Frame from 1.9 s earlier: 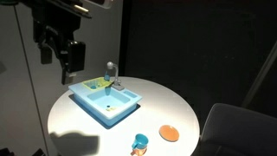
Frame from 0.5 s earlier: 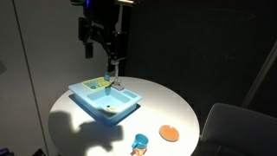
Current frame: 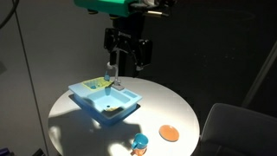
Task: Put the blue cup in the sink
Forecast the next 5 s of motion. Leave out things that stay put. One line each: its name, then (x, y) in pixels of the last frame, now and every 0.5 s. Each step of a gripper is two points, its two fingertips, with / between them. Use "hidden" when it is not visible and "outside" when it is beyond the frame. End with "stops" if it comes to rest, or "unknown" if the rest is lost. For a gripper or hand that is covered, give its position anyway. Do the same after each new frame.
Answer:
gripper: (133, 77)/(113, 66) (150, 91)/(128, 78) (163, 107)/(140, 92) (168, 117)/(146, 102) (164, 138)/(145, 121) (162, 149)/(143, 130) (156, 146)/(142, 125) (151, 151)/(142, 128) (146, 154)/(139, 132) outside/(139, 136) outside/(142, 137)

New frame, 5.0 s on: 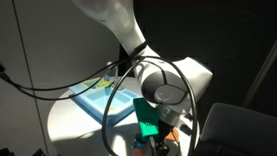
blue cup: (140, 142) (140, 142) (140, 142) (141, 146) (141, 142) (142, 139) (143, 139) (143, 133) (143, 128) (142, 122) (140, 110)
gripper: outside/(142, 137) outside/(143, 139) outside/(142, 148) outside outside/(144, 154) (146, 148)/(145, 144) (148, 152)/(143, 138) (145, 147)/(145, 145) (146, 143)/(146, 141) (148, 126)/(147, 125) (145, 114)/(144, 113)

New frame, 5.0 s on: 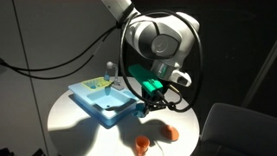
blue cup: (140, 110) (126, 103) (109, 105) (107, 104) (106, 105) (108, 104) (108, 99) (99, 96) (86, 95) (79, 96) (80, 96)
gripper: (145, 114)/(144, 113) (133, 106)/(132, 105) (115, 108)/(114, 107) (109, 104)/(108, 104) (112, 107)/(112, 107) (114, 106)/(113, 105) (116, 99)/(115, 98) (109, 95)/(108, 95) (93, 95)/(92, 94) (87, 96)/(85, 96) (87, 96)/(86, 96)

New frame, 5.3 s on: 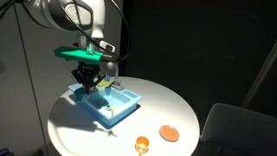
blue cup: (81, 94) (81, 91) (78, 90) (85, 88) (87, 83) (89, 76) (89, 77) (89, 77) (90, 76) stops
gripper: (88, 94)/(87, 94) (88, 91)/(87, 91) (85, 90)/(84, 90) (91, 86)/(90, 86) (93, 81)/(92, 81) (95, 74)/(94, 74) (95, 75)/(94, 75) (95, 75)/(94, 75) (96, 74)/(95, 74) stops

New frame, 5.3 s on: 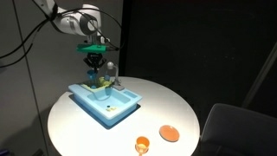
blue cup: (92, 75) (92, 83) (94, 85) stops
gripper: (97, 73)/(96, 73) (98, 74)/(95, 74) (102, 73)/(91, 73) (99, 71)/(85, 71) (93, 70)/(78, 69) (84, 73)/(67, 71) (75, 74)/(59, 71) (69, 76)/(55, 71) (68, 78)/(55, 71) (71, 79)/(58, 73) (75, 76)/(63, 71)

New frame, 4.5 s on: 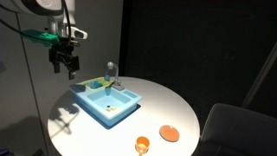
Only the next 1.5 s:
gripper: (71, 79)/(58, 73) (75, 77)/(63, 71) (81, 73)/(69, 68) (90, 73)/(78, 68)

